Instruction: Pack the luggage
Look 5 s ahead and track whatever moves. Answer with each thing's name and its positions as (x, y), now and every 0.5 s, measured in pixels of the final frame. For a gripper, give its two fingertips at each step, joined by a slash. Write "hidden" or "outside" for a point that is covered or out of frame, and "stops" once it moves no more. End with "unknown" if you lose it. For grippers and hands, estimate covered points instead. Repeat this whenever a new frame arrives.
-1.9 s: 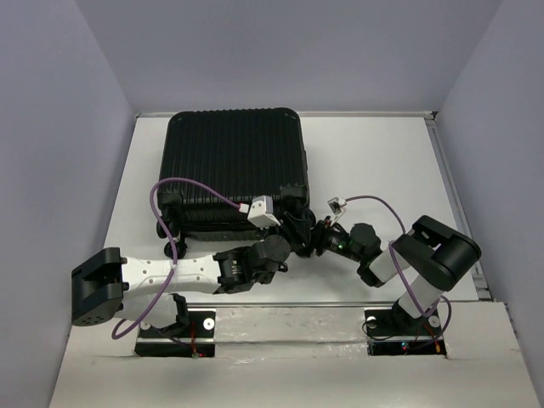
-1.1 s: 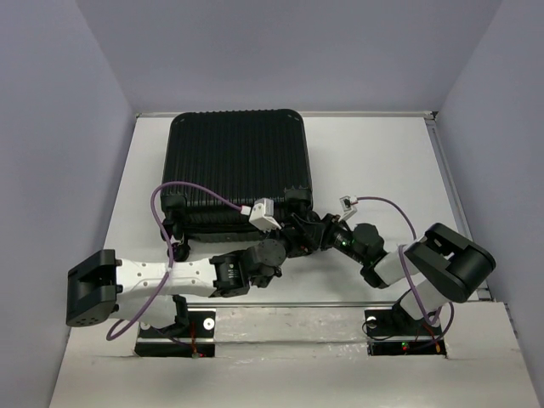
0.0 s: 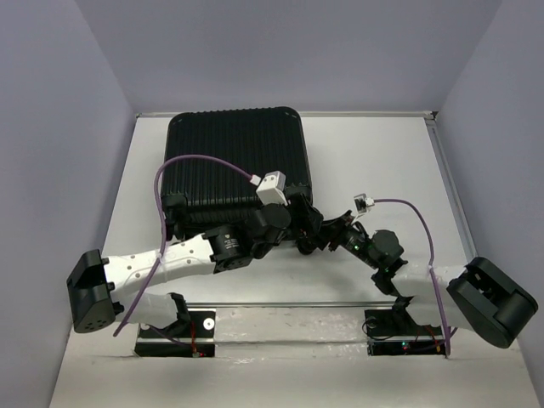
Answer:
robot's left gripper: (296, 219)/(322, 216) (301, 221)/(328, 222) (306, 221)/(320, 221) (307, 223)/(320, 221) (307, 225)/(317, 222) (308, 227)/(317, 224) (308, 228)/(316, 225) (307, 229)/(315, 226) (309, 232)/(316, 228) stops
robot's right gripper: (301, 226)/(307, 223) (305, 232)/(312, 228) (307, 232)/(315, 228) (305, 237)/(313, 233) (298, 232)/(307, 226) (296, 235)/(303, 233) (287, 229)/(294, 228) (286, 231)/(292, 230) (286, 233)/(289, 233) stops

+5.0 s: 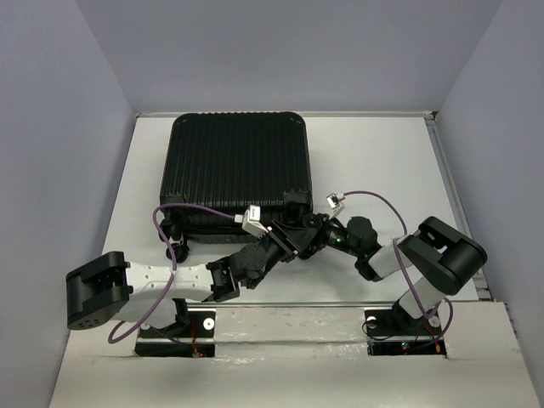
robot's left gripper: (309, 234)/(316, 229) (310, 235)/(316, 230) (310, 237)/(316, 232) (305, 239)/(312, 234) (291, 236)/(291, 236) (288, 238)/(299, 235) (287, 235)/(306, 233) (295, 237)/(315, 237) (298, 234)/(313, 233) stops
robot's right gripper: (285, 236)/(289, 235) (286, 236)/(290, 235) (287, 237)/(288, 237) (298, 240)/(298, 240) (319, 220)/(319, 220) (298, 247)/(307, 243) (288, 243)/(297, 238) (294, 234)/(295, 233) (294, 233)/(298, 230) (293, 240)/(302, 234) (284, 243)/(293, 237)

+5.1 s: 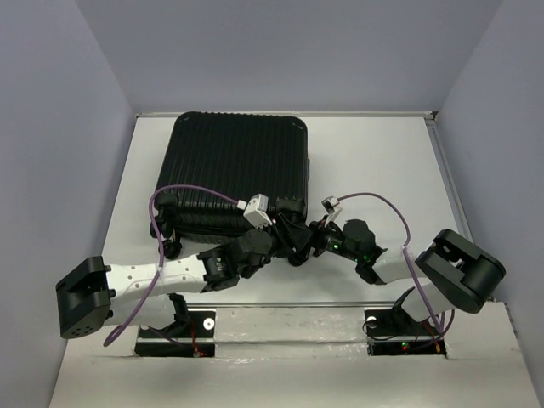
robot's left gripper: (299, 234)/(311, 231) (298, 236)/(309, 232) (301, 242)/(310, 238) (301, 242)/(309, 238) (303, 243)/(312, 239) (304, 242)/(311, 237) (302, 242)/(309, 237) (295, 242)/(303, 238) (288, 244)/(297, 240) (287, 242)/(297, 238) (289, 240)/(298, 235)
robot's right gripper: (283, 244)/(292, 238) (280, 245)/(287, 241) (277, 251)/(283, 248) (281, 248)/(285, 245) (277, 250)/(283, 247) (280, 245)/(287, 242) (280, 244)/(282, 243) (290, 235)/(290, 235) (285, 239)/(286, 238) (275, 253)/(284, 247) (273, 250)/(282, 244)

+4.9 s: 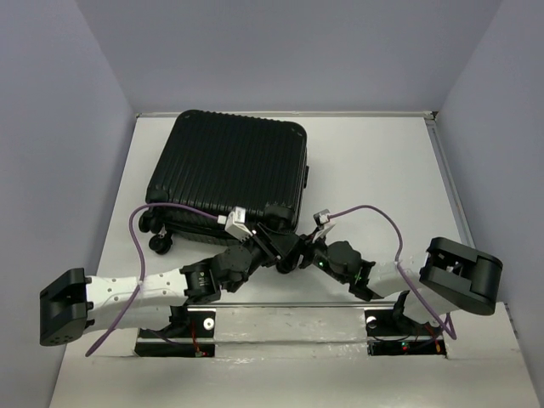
black ribbed hard-shell suitcase: (229, 181) (229, 181) (229, 182) (229, 182) (229, 182) (229, 181) (241, 177) (246, 176) stops
robot's left gripper: (289, 240)/(298, 236) (290, 239)/(299, 234) (294, 238)/(301, 232) (296, 238)/(303, 233) (295, 231)/(300, 224) (293, 229)/(296, 222) (325, 222)/(341, 211) (272, 206)/(294, 206) (195, 253)/(216, 242) (173, 231)/(204, 219) (167, 225)/(197, 216)
robot's right gripper: (274, 249)/(284, 243) (271, 253)/(281, 247) (267, 254)/(278, 246) (276, 251)/(290, 245) (274, 245)/(288, 239) (276, 245)/(291, 239) (309, 244)/(329, 240) (303, 245)/(303, 245) (272, 261)/(274, 259) (280, 259)/(283, 256) (285, 258)/(289, 255)

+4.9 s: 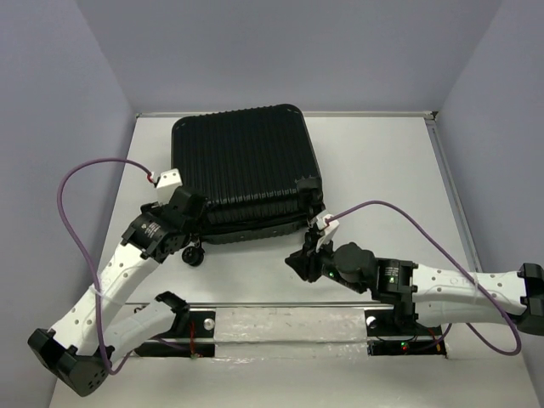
black ribbed hard-shell suitcase: (246, 176) (247, 175) (267, 170) (291, 162) (296, 160) (296, 160) (296, 159) (297, 158) (297, 156) (304, 158) (305, 159)
robot's left gripper: (166, 230)/(198, 221) (184, 231)/(208, 226) (230, 233)/(249, 232) (284, 228)/(300, 228) (298, 209)/(310, 210) (284, 227)/(308, 229) (301, 226)/(324, 224) (306, 222)/(326, 216) (308, 220)/(325, 214) (310, 219)/(329, 214) (309, 224)/(329, 219)
robot's right gripper: (285, 258)/(288, 255) (285, 259)/(289, 256) (296, 247)/(300, 244) (292, 256)/(300, 249) (300, 240)/(312, 235) (306, 248)/(317, 244) (305, 251)/(316, 247) (303, 253)/(321, 248) (299, 245)/(313, 241) (298, 253)/(308, 253) (303, 254)/(321, 254)

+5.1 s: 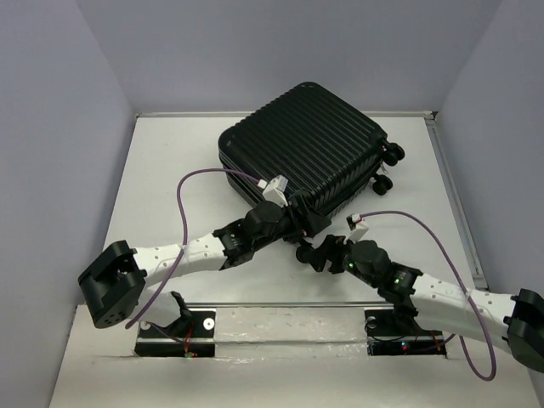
robot's right gripper: (304, 254)/(321, 252) (312, 235)/(319, 232) (310, 227)/(320, 222) (309, 227)/(317, 223) (307, 226)/(313, 223) (308, 225)/(316, 222) (311, 228)/(319, 225) (328, 231)/(337, 229) (309, 237)/(317, 233) (305, 230)/(309, 227) (307, 225)/(307, 225)

